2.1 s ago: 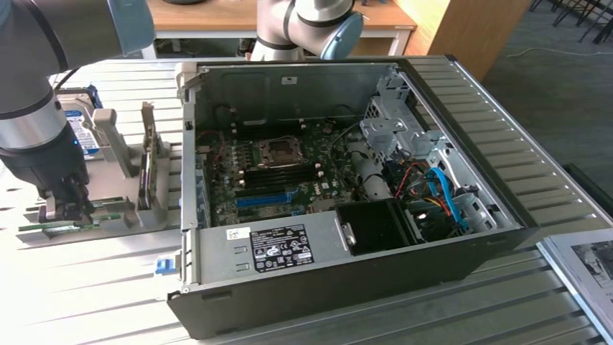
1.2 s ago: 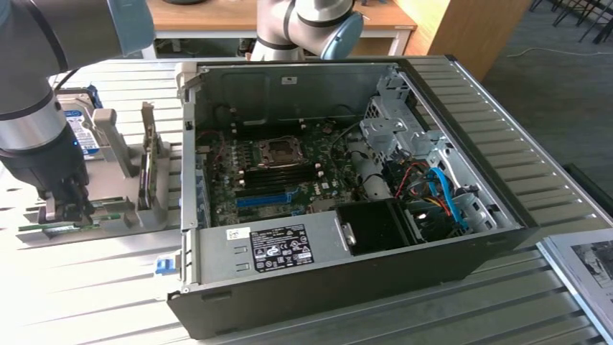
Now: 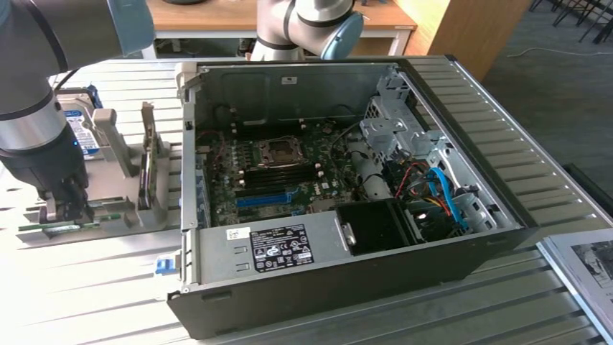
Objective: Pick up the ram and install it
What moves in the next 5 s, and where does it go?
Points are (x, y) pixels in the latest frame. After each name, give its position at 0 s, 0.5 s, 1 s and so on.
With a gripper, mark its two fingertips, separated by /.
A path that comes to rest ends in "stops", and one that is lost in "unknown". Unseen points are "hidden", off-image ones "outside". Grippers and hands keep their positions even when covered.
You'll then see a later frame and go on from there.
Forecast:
green RAM stick: (71, 225) (71, 225) (71, 224) (70, 223) (70, 222) (70, 222) (69, 221) (68, 218) (67, 216) (65, 215) (63, 213)
black robot gripper: (84, 222)/(84, 218) (84, 222)/(84, 218) (84, 221)/(84, 218) (84, 220)/(84, 218) (83, 220)/(83, 217) (82, 219)/(82, 216) (82, 218)/(82, 215) (80, 217)/(80, 214) (78, 215)/(79, 212) stops

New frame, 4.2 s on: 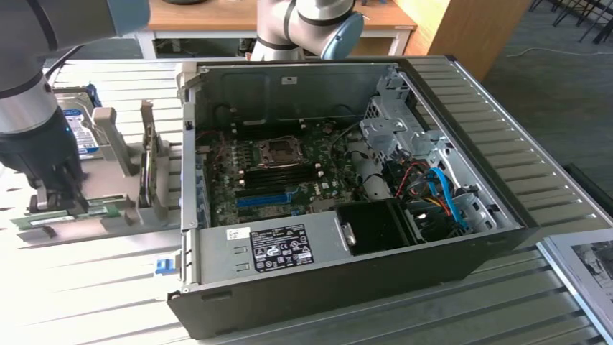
green RAM stick: (66, 216) (64, 214) (63, 212) (62, 211) (61, 209) (59, 208) (58, 206) (57, 205) (56, 203) stops
black robot gripper: (78, 214)/(79, 211) (76, 212)/(77, 209) (75, 210)/(76, 207) (74, 209)/(75, 206) (73, 207)/(74, 204) (72, 206)/(73, 203) (71, 204)/(72, 201) (70, 203)/(71, 200) (69, 201)/(70, 198) stops

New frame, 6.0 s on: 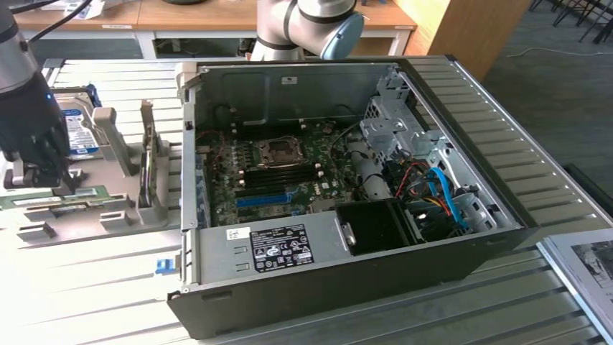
green RAM stick: (52, 197) (51, 196) (49, 194) (48, 192) (46, 189) (45, 187) (43, 184) (41, 181) (39, 177) (37, 174) (35, 170)
black robot gripper: (64, 196)/(65, 193) (63, 194)/(64, 191) (62, 192)/(63, 189) (61, 190)/(62, 187) (59, 187)/(60, 185) (57, 185)/(58, 182) (55, 183)/(56, 180) (52, 179)/(53, 176) (49, 175)/(50, 172) (47, 172)/(48, 169) (44, 168)/(45, 166)

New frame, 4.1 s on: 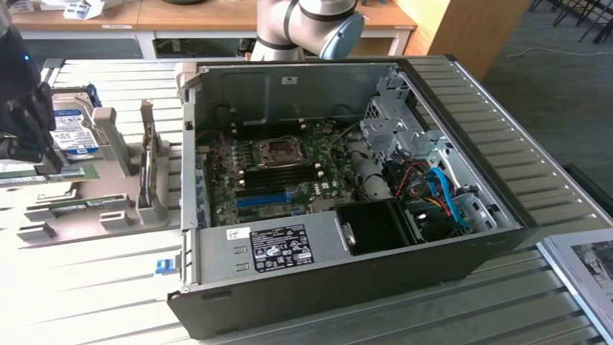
green RAM stick: (38, 176) (36, 173) (34, 170) (33, 167) (30, 163) (27, 159) (25, 155) (23, 152) (21, 148) (18, 144) (16, 140)
black robot gripper: (49, 174)/(50, 172) (46, 171)/(47, 168) (44, 168)/(45, 165) (41, 165)/(42, 162) (38, 161)/(39, 159) (36, 158)/(37, 155) (33, 154)/(34, 151) (30, 150)/(31, 147) (27, 146)/(28, 143) (24, 141)/(25, 138) (21, 137)/(22, 134)

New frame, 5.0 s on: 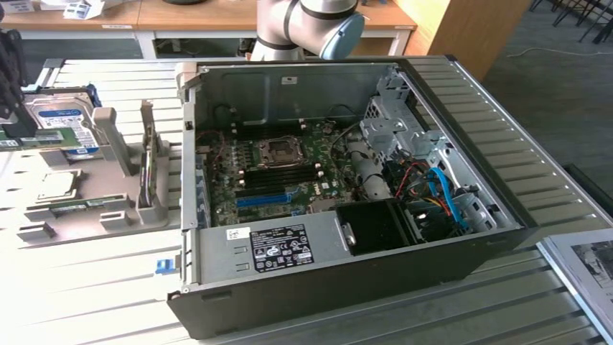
green RAM stick: (16, 140) (14, 136) (12, 133) (9, 130) (8, 127) (7, 125) (6, 123) (9, 122) (15, 122) (22, 121) (26, 121)
black robot gripper: (21, 137)/(22, 134) (18, 133)/(19, 131) (15, 130)/(16, 127) (13, 127)/(14, 124) (10, 124)/(11, 121) (9, 122)/(10, 119) (8, 120)/(9, 117) (12, 120)/(13, 117) (18, 119)/(19, 116) (25, 118)/(26, 115) (29, 118)/(30, 115)

